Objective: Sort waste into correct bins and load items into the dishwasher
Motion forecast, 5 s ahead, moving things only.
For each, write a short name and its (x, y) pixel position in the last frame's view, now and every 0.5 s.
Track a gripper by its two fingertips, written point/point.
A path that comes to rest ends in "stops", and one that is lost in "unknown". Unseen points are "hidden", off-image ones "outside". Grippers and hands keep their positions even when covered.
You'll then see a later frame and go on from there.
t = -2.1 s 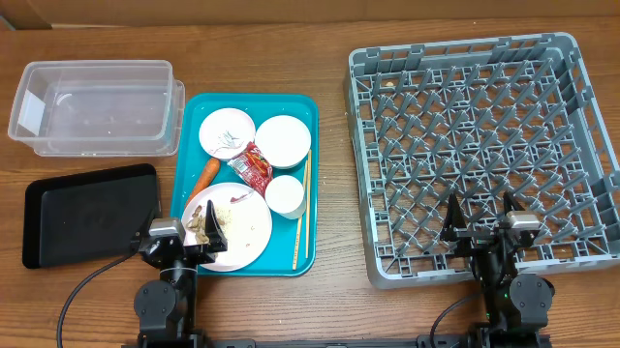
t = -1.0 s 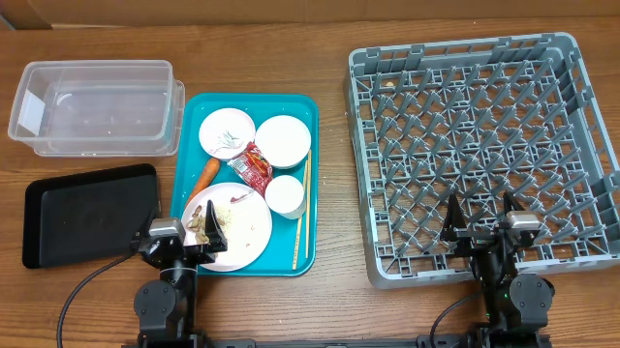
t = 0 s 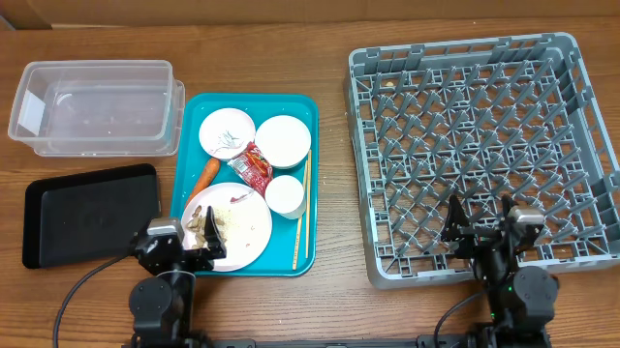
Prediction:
white cup: (286, 196) (286, 196) (286, 196) (289, 190) (312, 163) (356, 149) (372, 156) (374, 154) (468, 137) (576, 194) (564, 209)
robot's left gripper: (157, 215)/(209, 209) (167, 180)/(219, 176) (209, 183)/(250, 175) (267, 191)/(273, 190) (299, 152)/(299, 152) (334, 147)/(334, 147) (355, 155)/(355, 155) (352, 153)/(356, 151) (251, 145)/(272, 145) (204, 154)/(227, 151) (199, 155)/(231, 151)
robot's right gripper: (452, 196)/(502, 197) (458, 175)/(512, 181) (457, 174)/(510, 181) (457, 175)/(510, 181) (444, 161)/(494, 163) (384, 168)/(391, 150) (376, 175)/(376, 158) (375, 172)/(377, 158) (440, 148)/(464, 155) (576, 191)/(602, 218) (552, 174)/(586, 216)

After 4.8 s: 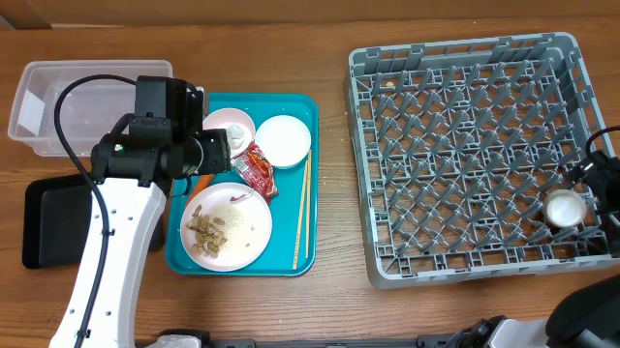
red snack wrapper: (255, 172) (255, 172) (255, 175) (239, 161) (199, 113) (159, 111) (140, 108) (139, 106) hidden (146, 113) (146, 112)
crumpled white napkin: (229, 139) hidden hidden hidden (229, 139) (229, 139) (229, 139) (229, 139) hidden (132, 124) hidden
robot's left gripper: (201, 155)/(229, 151) (203, 145)/(234, 141) (240, 145)/(263, 144) (254, 155)/(254, 155) (190, 83)/(190, 83) (80, 85)/(112, 72) (205, 100)/(229, 97) (223, 140)/(242, 137) (217, 112)/(217, 112) (120, 85)/(127, 83) (148, 156)/(170, 147)
robot's right gripper: (563, 184)/(601, 226) (486, 142)/(528, 163) (429, 148)/(474, 155) (430, 150)/(475, 157) (433, 153)/(480, 160) (433, 154)/(480, 161) (434, 156)/(480, 162) (434, 157)/(481, 164) (437, 160)/(485, 167) (438, 161)/(487, 168) (417, 148)/(463, 152)

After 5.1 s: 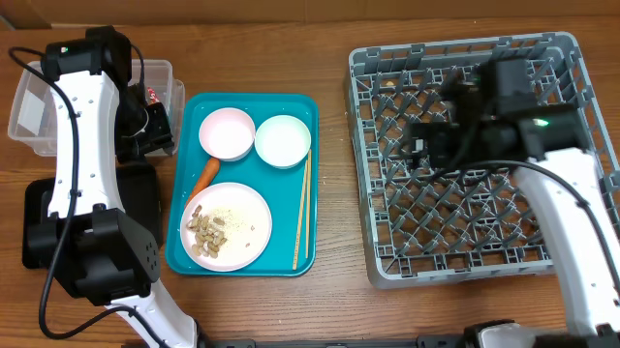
white bowl: (283, 141) (283, 141) (283, 142) (290, 140) (328, 119) (442, 98) (443, 107) stops
pink bowl: (227, 134) (227, 134) (227, 134) (227, 134) (227, 134) (227, 134) (227, 134) (227, 134) (227, 134) (232, 140) (359, 46)
robot's left gripper: (150, 162)/(172, 154) (145, 187)/(170, 177) (147, 209)/(180, 196) (149, 210)/(181, 197) (149, 208)/(181, 195) (149, 207)/(181, 194) (149, 207)/(181, 194) (146, 206)/(178, 192) (115, 220)/(145, 197) stops
robot's right gripper: (398, 155)/(444, 154) (317, 128)/(361, 120) (303, 142)/(325, 140) (311, 150)/(311, 150) (365, 88)/(365, 88) (550, 48)/(550, 48) (529, 68)/(529, 68) (362, 78)/(385, 77) (255, 118)/(275, 113) (259, 141)/(260, 141) (362, 72)/(362, 72)

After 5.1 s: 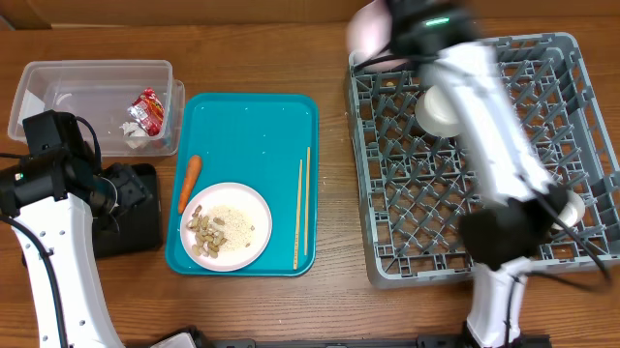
pink bowl: (376, 34) (511, 74) (601, 101) hidden hidden hidden hidden hidden hidden hidden hidden
pink plate: (226, 226) (226, 226) (226, 226) (226, 226) (226, 226) (226, 226) (224, 223) (220, 218) (217, 212) (208, 205) (180, 201)
rice and peanut scraps: (217, 230) (217, 230) (217, 230) (217, 230) (217, 230) (217, 230) (216, 227) (214, 223) (211, 218) (201, 211) (189, 205)
orange carrot: (189, 183) (189, 183) (189, 183) (189, 183) (189, 183) hidden hidden hidden (190, 168) stops
robot's left gripper: (114, 219)/(145, 195) (115, 217)/(145, 193) (115, 215)/(145, 192) (115, 216)/(145, 192) (115, 216)/(146, 192) (189, 199)/(224, 188) (253, 231)/(282, 230) (264, 239)/(277, 239) (259, 227)/(259, 227) (252, 204)/(253, 204) (234, 202)/(234, 202)
robot's right gripper: (423, 41)/(423, 41) outside (574, 111)/(574, 111) (497, 114)/(525, 122) (462, 92)/(507, 107) (401, 141)/(444, 148) stops

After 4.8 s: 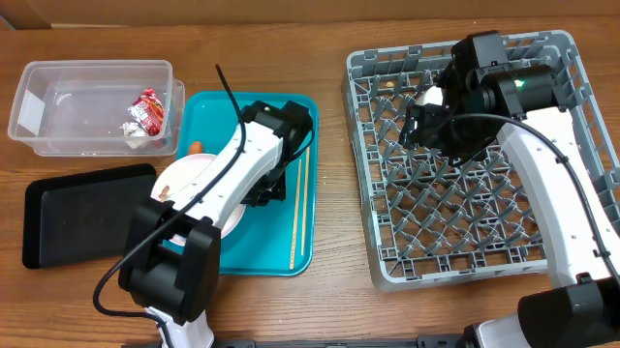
pink plate: (199, 199) (145, 203) (114, 199) (117, 189) (114, 179) (118, 167) (212, 134) (363, 62) (388, 81) (408, 96) (408, 96)
rice and peanut scraps: (189, 205) hidden (115, 217) (119, 220) stops
robot's left gripper: (243, 204)/(244, 204) (186, 188)/(186, 188) (154, 175)/(154, 175) (147, 168)/(147, 168) (105, 166)/(105, 166) (104, 160)/(104, 160) (213, 143)/(214, 143) (392, 70)/(392, 70) (421, 73)/(421, 73) (355, 101)/(378, 78) (226, 153)/(269, 131)
robot's right gripper: (401, 144)/(444, 150) (401, 144)/(445, 150) (402, 144)/(445, 150) (402, 144)/(445, 150) (402, 144)/(445, 150) (402, 144)/(445, 150) (408, 149)/(453, 156) (517, 160)/(568, 188) (522, 161)/(572, 190) (520, 157)/(572, 187) (510, 99)/(519, 104)

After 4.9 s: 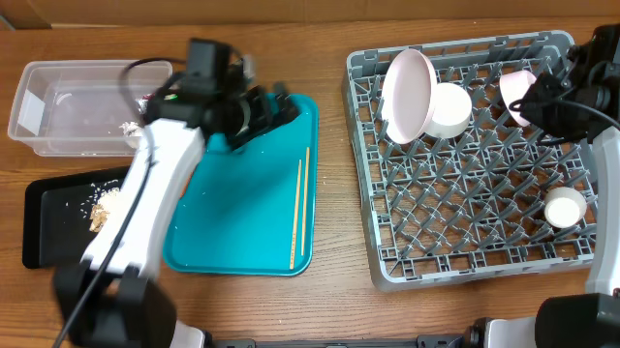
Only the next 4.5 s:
pink plate: (409, 96) (403, 96) (399, 88) (402, 88) (396, 89) (378, 93) (371, 95) stops
robot's left gripper: (260, 130)/(298, 110) (178, 185)/(228, 166) (159, 184)/(210, 167) (155, 183)/(208, 167) (155, 184)/(207, 168) (156, 184)/(208, 169) (181, 167)/(227, 162) (180, 172)/(221, 166) (205, 171)/(222, 169) (208, 184)/(212, 183)
robot's right gripper: (521, 108)/(531, 113) (416, 103)/(424, 105) (409, 113)/(420, 115) (470, 94)/(486, 99) (390, 106)/(399, 106) (413, 116)/(433, 115) (396, 138)/(417, 135) (398, 141)/(420, 138) (398, 142)/(420, 139) (402, 147)/(426, 144)

